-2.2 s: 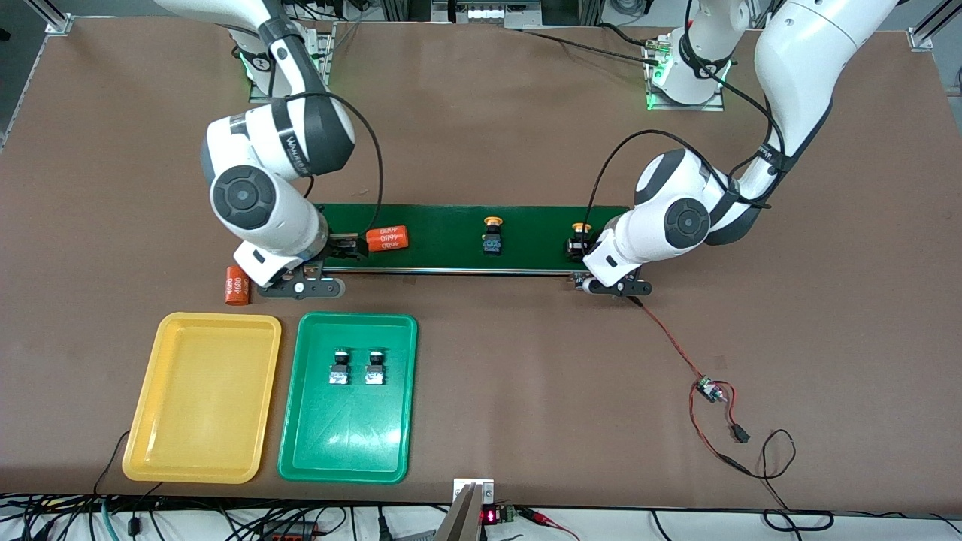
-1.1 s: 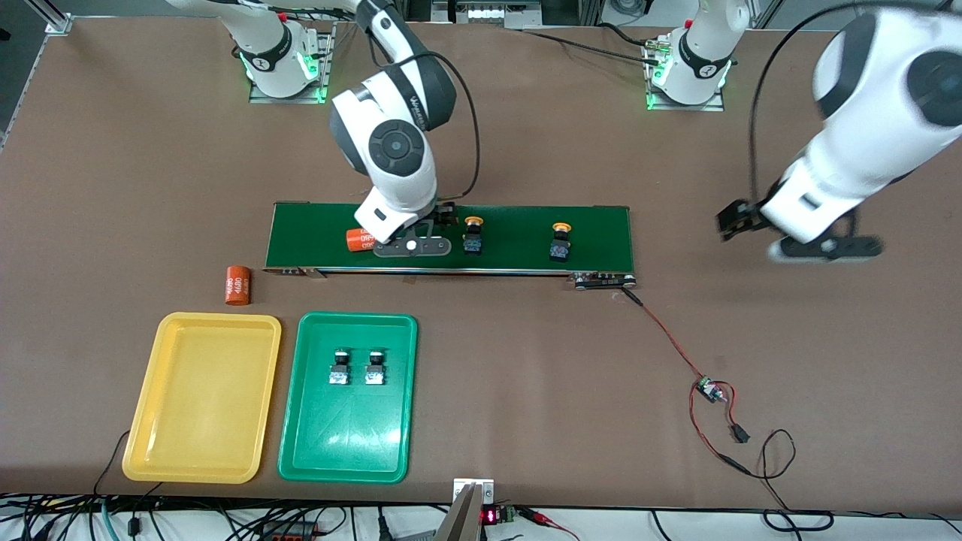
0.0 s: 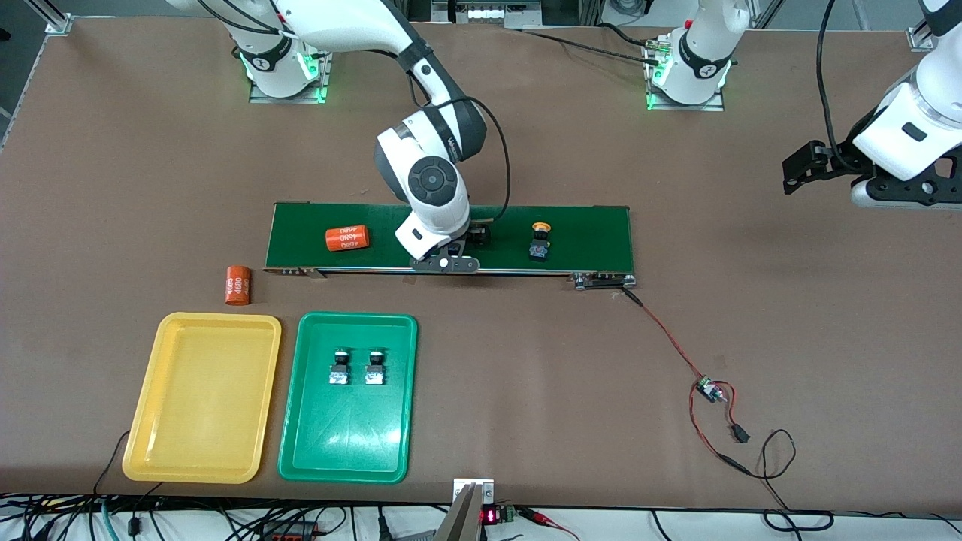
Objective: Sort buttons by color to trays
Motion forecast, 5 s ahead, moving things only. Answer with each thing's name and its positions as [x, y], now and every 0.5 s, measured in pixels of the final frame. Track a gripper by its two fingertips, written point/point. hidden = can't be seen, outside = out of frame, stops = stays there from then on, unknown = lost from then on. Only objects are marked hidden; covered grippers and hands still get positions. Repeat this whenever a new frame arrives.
yellow push button: hidden hidden hidden [331, 314] [261, 341] [231, 353] [207, 363] [198, 365] stops
yellow push button: [540, 240] [529, 240] [520, 240] [510, 240] [501, 240] [491, 240] [482, 240] [472, 240] [462, 240] [453, 240] [444, 240]
orange cylinder: [347, 237] [337, 237] [327, 237] [318, 237] [309, 237] [299, 237] [289, 237] [280, 238] [268, 238] [254, 245] [235, 256]
orange cylinder: [238, 286] [238, 286] [238, 286] hidden [238, 286] [238, 286] [238, 286] [238, 286] [238, 286] [238, 286] [215, 293]
robot's right gripper: [432, 242]/[473, 244] [444, 245]/[463, 246] [422, 272]/[440, 275] [313, 327]/[331, 334] [250, 348]/[268, 352] [213, 365]/[232, 366] [195, 375]/[214, 373] [180, 377]/[212, 375] [181, 354]/[227, 351] [242, 309]/[289, 308] [308, 267]/[353, 273]

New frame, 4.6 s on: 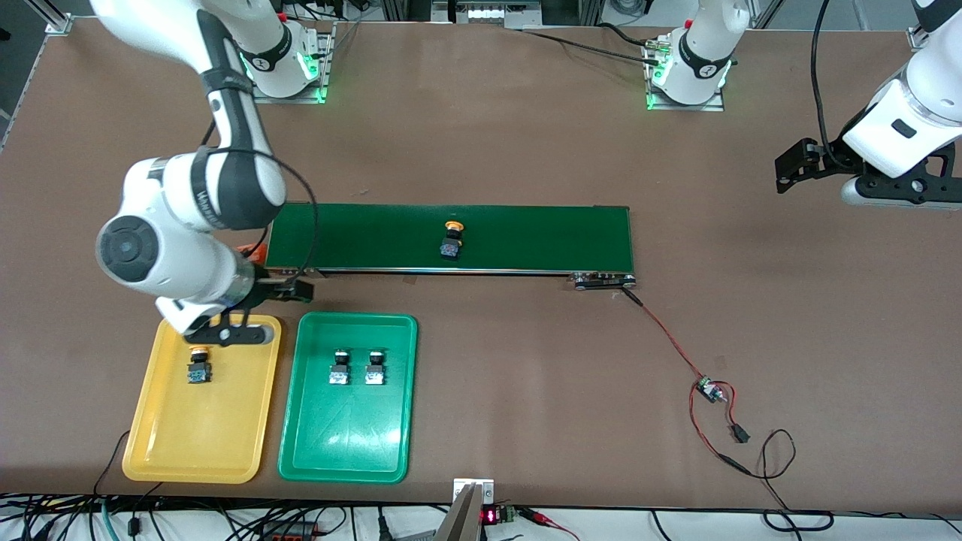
yellow push button: [451, 240] [442, 240] [433, 240] hidden hidden hidden hidden [242, 350] stops
robot's right gripper: [259, 297]/[305, 298] [329, 257]/[374, 264] [387, 232]/[429, 243] [394, 237]/[434, 247] [401, 244]/[428, 251] [396, 260]/[414, 266] [303, 308]/[321, 316] [244, 346]/[264, 350] [220, 360]/[240, 361] [230, 364]/[258, 364] [179, 335]/[225, 337]

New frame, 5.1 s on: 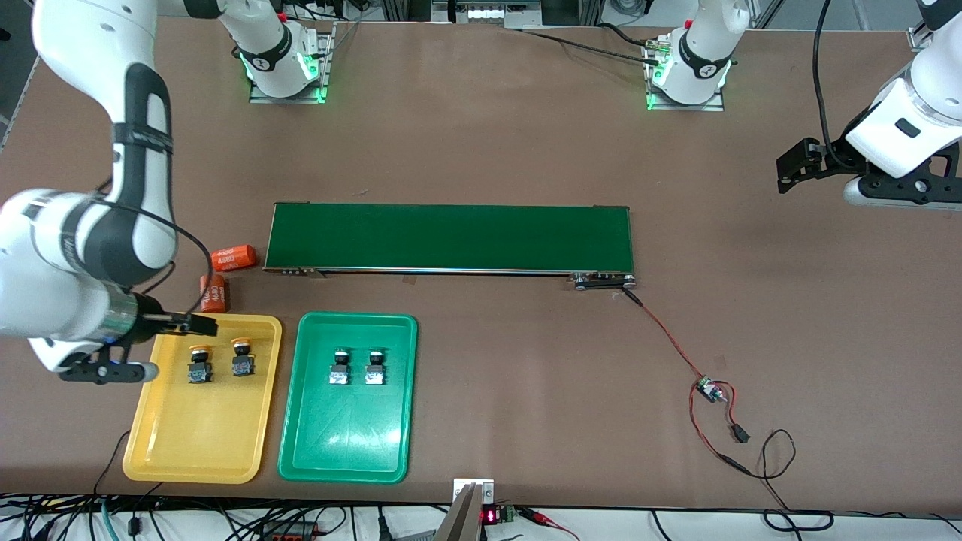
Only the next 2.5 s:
robot's right gripper: [165, 328]/[212, 330] [105, 303]/[158, 304] [43, 226]/[97, 229] [36, 203]/[95, 207] [37, 197]/[97, 201] [31, 179]/[93, 184]

